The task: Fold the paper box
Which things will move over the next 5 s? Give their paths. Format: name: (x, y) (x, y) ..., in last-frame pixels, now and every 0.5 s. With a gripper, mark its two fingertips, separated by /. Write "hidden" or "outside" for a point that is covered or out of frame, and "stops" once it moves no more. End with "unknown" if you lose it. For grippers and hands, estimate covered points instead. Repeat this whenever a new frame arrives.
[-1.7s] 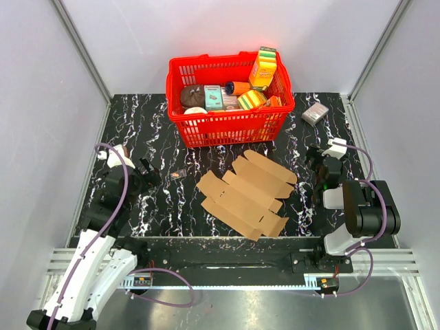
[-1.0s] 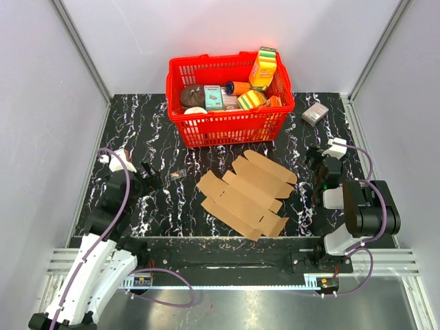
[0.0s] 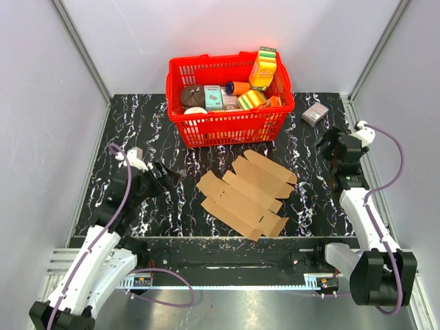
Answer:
left gripper: (180, 177)/(162, 163) (205, 194)/(187, 177) (226, 209)/(208, 189) (234, 216)/(215, 196) (234, 217)/(211, 199) (236, 215)/(208, 202) (235, 214)/(207, 203) (234, 213)/(209, 205) (229, 215)/(213, 208) (225, 213)/(216, 208) (224, 209)/(218, 205)
right gripper: (317, 146)/(333, 127) (309, 154)/(327, 136) (304, 159)/(324, 140) (303, 158)/(324, 140) (303, 158)/(324, 139) (304, 157)/(326, 138) stops

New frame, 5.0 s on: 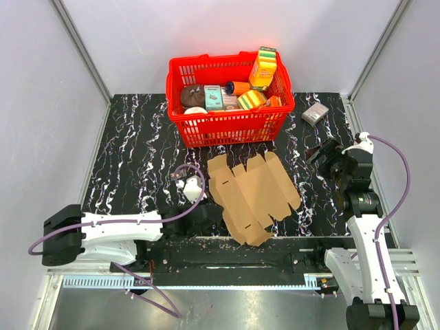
brown cardboard box blank: (251, 197) (252, 200) (235, 199) (230, 206) (226, 212) (221, 225) (217, 250) (229, 227) (235, 221) stops
left gripper: (223, 208)/(218, 205) (225, 201)/(223, 197) (232, 187)/(230, 184) (224, 192)/(221, 190) (215, 197)/(211, 196) (211, 205)/(208, 203) (216, 217)/(213, 215) (221, 202)/(218, 200) (230, 194)/(225, 193) (237, 190)/(227, 191) (228, 195)/(225, 183)
right gripper: (306, 158)/(328, 138) (307, 157)/(329, 138) (309, 156)/(331, 136) (309, 156)/(331, 136) (309, 157)/(331, 136) (309, 157)/(331, 136) (309, 157)/(331, 136) (308, 156)/(329, 136) (307, 155)/(327, 135) (298, 154)/(317, 132) (276, 159)/(292, 137)

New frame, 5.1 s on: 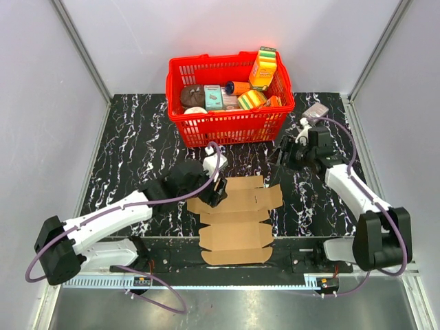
brown cardboard box blank: (235, 219) (235, 219) (235, 219) (233, 218) (228, 207) (230, 205) stops
left gripper: (225, 198)/(225, 180) (230, 202)/(223, 183) (229, 204)/(221, 185) (227, 205)/(219, 185) (224, 203)/(213, 185) (222, 204)/(212, 186) (223, 205)/(214, 187) (223, 210)/(216, 192) (224, 212)/(222, 194) (226, 215)/(228, 196) (226, 215)/(230, 197)
right gripper: (269, 162)/(284, 140) (263, 171)/(274, 148) (254, 179)/(268, 162) (255, 179)/(266, 172) (260, 174)/(267, 174) (270, 185)/(275, 188) (269, 174)/(282, 158) (262, 173)/(271, 151) (258, 174)/(268, 154) (255, 176)/(266, 157) (253, 179)/(265, 160)

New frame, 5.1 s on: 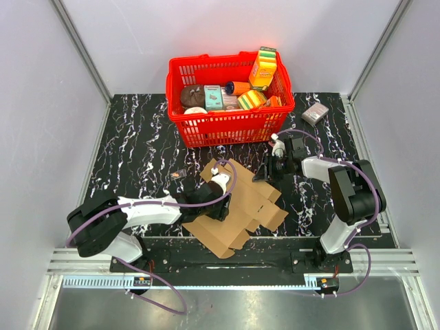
brown cardboard box blank: (232, 207) (232, 207) (232, 207) (232, 207) (232, 204) (236, 203) (241, 191) (242, 191) (242, 197) stops
left gripper: (226, 215)/(230, 197) (226, 215)/(230, 197) (226, 215)/(230, 197) (226, 215)/(229, 197) (228, 206)/(226, 187) (203, 189)/(205, 174) (194, 185)/(198, 170) (191, 185)/(196, 169) (189, 184)/(194, 168) (188, 184)/(193, 169) (188, 191)/(195, 175)
right gripper: (252, 180)/(265, 162) (251, 181)/(263, 163) (246, 181)/(258, 164) (246, 180)/(254, 172) (247, 177)/(252, 175) (252, 178)/(256, 176) (261, 169)/(264, 167) (261, 168)/(264, 167) (259, 173)/(262, 172) (257, 177)/(260, 176) (255, 175)/(258, 174)

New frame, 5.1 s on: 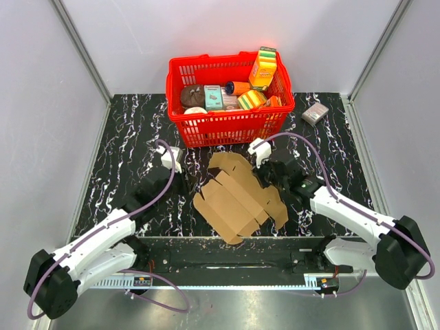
brown cardboard box blank: (239, 198) (237, 209) (238, 210) (239, 211) (238, 212) (238, 214) (238, 214) (238, 214) (238, 215) stops
left gripper: (188, 193)/(195, 177) (192, 197)/(201, 181) (196, 200)/(206, 186) (200, 202)/(209, 188) (201, 199)/(211, 185) (202, 194)/(209, 180) (202, 194)/(209, 180) (204, 197)/(211, 184) (206, 200)/(214, 189) (208, 203)/(218, 192) (209, 206)/(220, 195)
right gripper: (254, 175)/(257, 174) (243, 186)/(246, 184) (240, 190)/(243, 188) (239, 191)/(243, 190) (239, 194)/(242, 191) (239, 195)/(242, 192) (239, 195)/(242, 192) (238, 195)/(241, 193) stops

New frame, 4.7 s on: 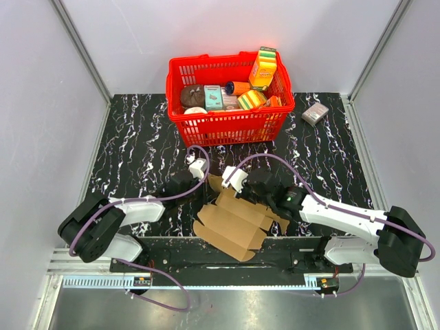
brown cardboard box blank: (239, 217) (239, 219) (239, 218) (235, 209) (237, 204) (240, 205) (243, 209) (243, 205) stops
left gripper: (208, 204)/(219, 193) (209, 207)/(220, 196) (212, 207)/(221, 198) (214, 206)/(221, 199) (208, 200)/(216, 192) (200, 193)/(208, 183) (198, 193)/(205, 184) (198, 192)/(205, 183) (198, 192)/(205, 183) (199, 187)/(206, 176) (202, 182)/(209, 170)
right gripper: (236, 197)/(239, 195) (236, 198)/(240, 196) (238, 199)/(241, 197) (235, 197)/(239, 194) (236, 192)/(240, 189) (240, 188)/(243, 184) (242, 187)/(246, 184) (242, 181)/(246, 178) stops

